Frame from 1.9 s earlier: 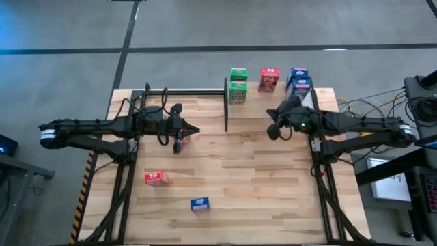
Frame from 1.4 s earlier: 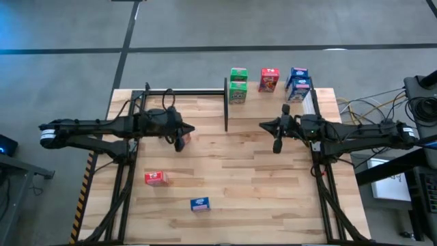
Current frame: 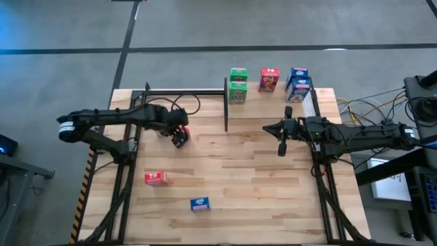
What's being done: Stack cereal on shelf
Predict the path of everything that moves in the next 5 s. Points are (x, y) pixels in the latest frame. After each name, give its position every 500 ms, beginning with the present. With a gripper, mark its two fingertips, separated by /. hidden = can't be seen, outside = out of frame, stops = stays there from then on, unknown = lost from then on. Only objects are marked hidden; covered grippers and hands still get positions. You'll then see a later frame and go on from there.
red cereal box: (184, 136) (184, 136) (184, 136) (184, 136) (188, 135) (204, 130) (220, 126) (235, 122) (247, 118) (255, 114) (259, 108)
robot's left gripper: (173, 128)/(180, 136) (174, 127)/(181, 136) (177, 131)/(184, 139) (178, 132)/(184, 139) (179, 133)/(183, 138) (189, 133)/(192, 139) (210, 126)/(212, 133) (225, 114)/(226, 123) (236, 112)/(237, 121) (248, 108)/(249, 117) (252, 101)/(254, 110)
robot's right gripper: (263, 127)/(263, 127) (263, 127)/(263, 127) (263, 127)/(263, 127) (263, 127)/(263, 127) (263, 127)/(263, 127) (263, 133)/(263, 133) (268, 142)/(268, 142) (272, 145)/(272, 145) (276, 150)/(276, 150) (286, 154)/(286, 154) (290, 153)/(290, 153)

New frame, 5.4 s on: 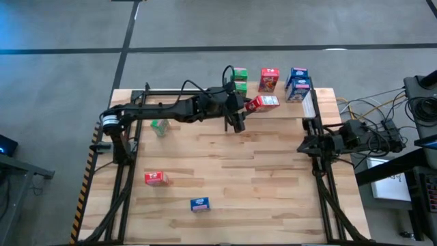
robot's left gripper: (253, 101)/(255, 109) (251, 96)/(253, 104) (255, 97)/(257, 105) (257, 101)/(258, 109) (257, 99)/(259, 107) (258, 96)/(260, 106) (258, 94)/(260, 105) (253, 106)/(254, 117) (249, 113)/(248, 124) (233, 113)/(234, 124) (212, 116)/(213, 126)
robot's right gripper: (290, 153)/(290, 153) (290, 153)/(290, 153) (290, 153)/(290, 153) (290, 153)/(290, 153) (290, 153)/(290, 153) (290, 153)/(290, 153) (290, 153)/(290, 153) (283, 138)/(283, 138) (282, 133)/(282, 133) (281, 130)/(281, 130) (272, 118)/(272, 118)

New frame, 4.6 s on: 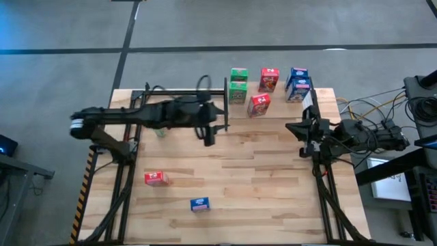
red cereal box: (259, 105) (259, 105) (259, 105) (259, 105) (259, 105) (259, 106) (259, 106) (259, 106) (264, 99) (268, 94) (268, 94)
robot's left gripper: (228, 113)/(229, 124) (209, 116)/(211, 126) stops
robot's right gripper: (279, 128)/(279, 128) (273, 116)/(273, 116) (267, 105)/(267, 105) (265, 91)/(265, 91) (261, 94)/(261, 91) (261, 101)/(263, 88) (259, 107)/(259, 94) (259, 105)/(259, 96) (262, 99)/(263, 92) (268, 92)/(269, 84) (268, 92)/(269, 85)

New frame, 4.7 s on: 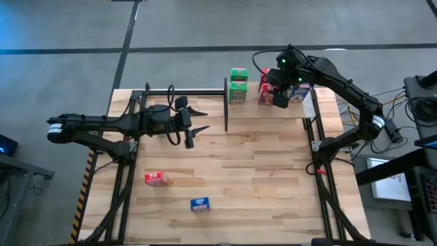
robot's left gripper: (208, 115)/(209, 125) (208, 115)/(209, 125) (208, 115)/(209, 125) (207, 115)/(209, 125) (207, 116)/(208, 126) (206, 118)/(207, 128) (206, 118)/(207, 128) (206, 118)/(207, 128) (199, 113)/(202, 122) (185, 111)/(191, 118) (163, 117)/(169, 121)
robot's right gripper: (268, 92)/(269, 85) (268, 92)/(269, 84) (268, 92)/(269, 84) (268, 91)/(269, 81) (265, 95)/(266, 88) (276, 98)/(276, 98) (276, 93)/(276, 93) (275, 94)/(275, 94) (269, 101)/(269, 100) (262, 111)/(262, 111) (257, 125)/(257, 125)

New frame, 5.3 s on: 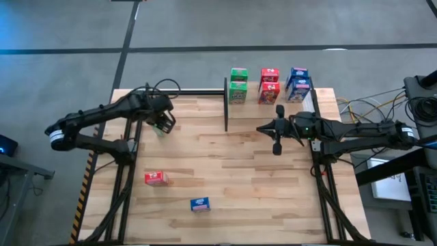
green cereal box: (160, 125) (160, 125) (160, 125) (161, 126) (162, 125) (170, 123) (195, 121) (221, 118) (237, 113) (238, 107) (237, 105)
robot's left gripper: (157, 118)/(163, 122) (153, 115)/(163, 121) (154, 116)/(164, 121) (156, 119)/(164, 124) (157, 119)/(163, 123) (164, 117)/(170, 121) (186, 114)/(190, 121) (217, 113)/(218, 123) (233, 105)/(234, 115) (234, 100)/(235, 108) (234, 100)/(235, 109)
robot's right gripper: (256, 128)/(256, 128) (256, 128)/(256, 128) (256, 129)/(256, 128) (256, 129)/(256, 128) (256, 129)/(256, 129) (264, 132)/(264, 131) (267, 131)/(267, 131) stops

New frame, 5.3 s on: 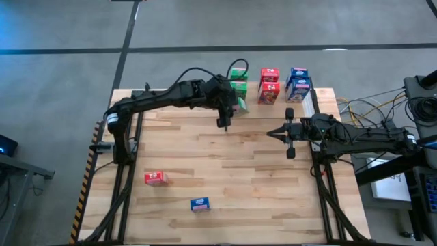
robot's left gripper: (234, 101)/(235, 109) (235, 98)/(237, 110) (227, 104)/(228, 116) (219, 116)/(220, 128) (216, 117)/(218, 129) (221, 121)/(223, 129) (227, 121)/(228, 121) (230, 117)/(230, 117) (234, 113)/(234, 113) (234, 109)/(234, 109) (232, 104)/(232, 104)
robot's right gripper: (267, 133)/(267, 133) (267, 133)/(267, 133) (267, 128)/(267, 128) (265, 121)/(265, 121) (263, 109)/(263, 109) (259, 102)/(259, 102) (258, 99)/(258, 99) (256, 98)/(257, 98) (253, 97)/(253, 97) (251, 100)/(251, 100) (250, 104)/(250, 104)

